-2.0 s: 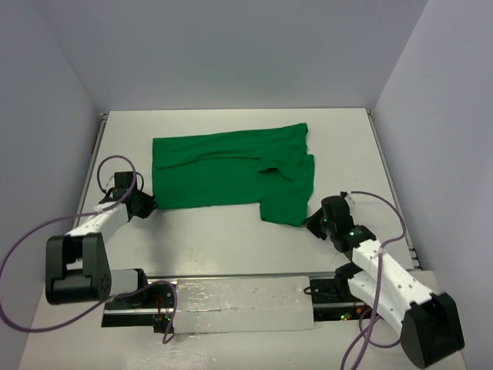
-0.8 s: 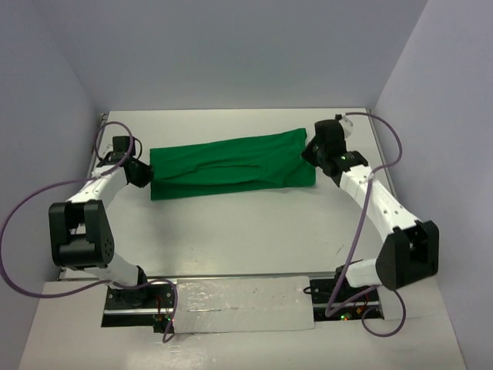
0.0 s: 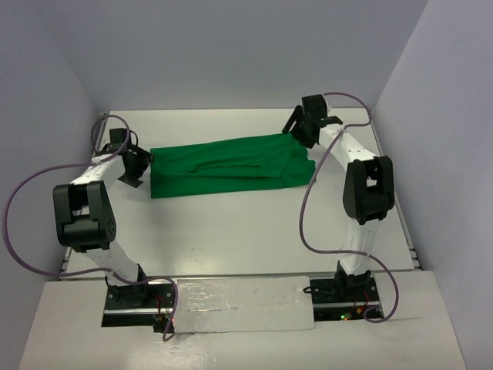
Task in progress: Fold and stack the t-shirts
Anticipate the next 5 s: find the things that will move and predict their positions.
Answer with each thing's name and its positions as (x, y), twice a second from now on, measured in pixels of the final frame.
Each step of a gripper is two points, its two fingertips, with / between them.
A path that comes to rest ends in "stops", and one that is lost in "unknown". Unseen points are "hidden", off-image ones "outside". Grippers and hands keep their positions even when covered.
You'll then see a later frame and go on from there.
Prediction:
green t-shirt: (235, 164) (235, 164) (235, 164) (235, 164) (235, 164) (235, 164) (228, 168) (228, 168) (229, 168) (232, 170) (248, 177)
robot's left gripper: (142, 181)/(151, 163) (137, 164)/(151, 147) (139, 170)/(154, 154) (140, 171)/(154, 156) (145, 174)/(160, 160) (163, 150)/(177, 140) (172, 194)/(187, 185) (197, 182)/(213, 170) (161, 183)/(176, 171) (164, 197)/(180, 185) (197, 233)/(212, 226)
robot's right gripper: (284, 133)/(299, 142) (275, 163)/(288, 171) (272, 167)/(282, 174) (270, 156)/(270, 156) (251, 139)/(261, 145) (289, 187)/(289, 187) (274, 155)/(274, 155) (274, 147)/(286, 157) (242, 208)/(254, 215) (249, 216)/(249, 216) (277, 218)/(288, 223)

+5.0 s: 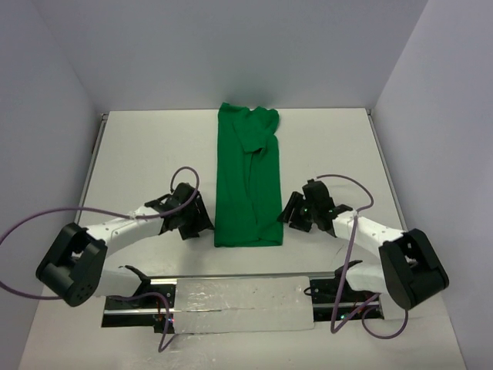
green t-shirt: (248, 177) (248, 177) (249, 177) (248, 157) (248, 153) (248, 153) (248, 153) (248, 153) (248, 157) (246, 183) (245, 171)
robot's left gripper: (199, 234)/(213, 228) (219, 243)/(223, 241) (218, 241)/(218, 241) (227, 173)/(227, 173) (222, 157)/(229, 152) (199, 152)/(216, 141) (202, 198)/(215, 187) (216, 192)/(220, 187) (217, 194)/(217, 194) (221, 221)/(221, 221) (217, 179)/(217, 179)
robot's right gripper: (278, 219)/(289, 225) (273, 233)/(280, 237) (285, 234)/(285, 234) (279, 183)/(279, 183) (264, 159)/(273, 163) (268, 151)/(288, 161) (269, 191)/(285, 203) (270, 189)/(274, 194) (275, 193)/(275, 193) (282, 213)/(282, 214) (277, 174)/(277, 174)

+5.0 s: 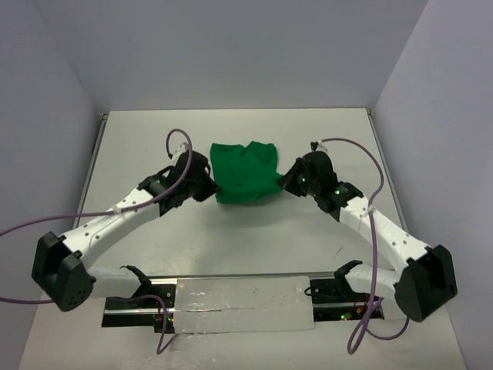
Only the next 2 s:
green t-shirt: (245, 172) (246, 161) stops
robot's left gripper: (219, 187)/(219, 187) (215, 142)/(215, 142) (201, 140)/(212, 131) (193, 152)/(206, 143) (176, 171)/(191, 164)
robot's right gripper: (279, 181)/(279, 181) (264, 136)/(264, 136) (253, 126)/(271, 135) (273, 147)/(295, 156) (301, 157)/(325, 166)

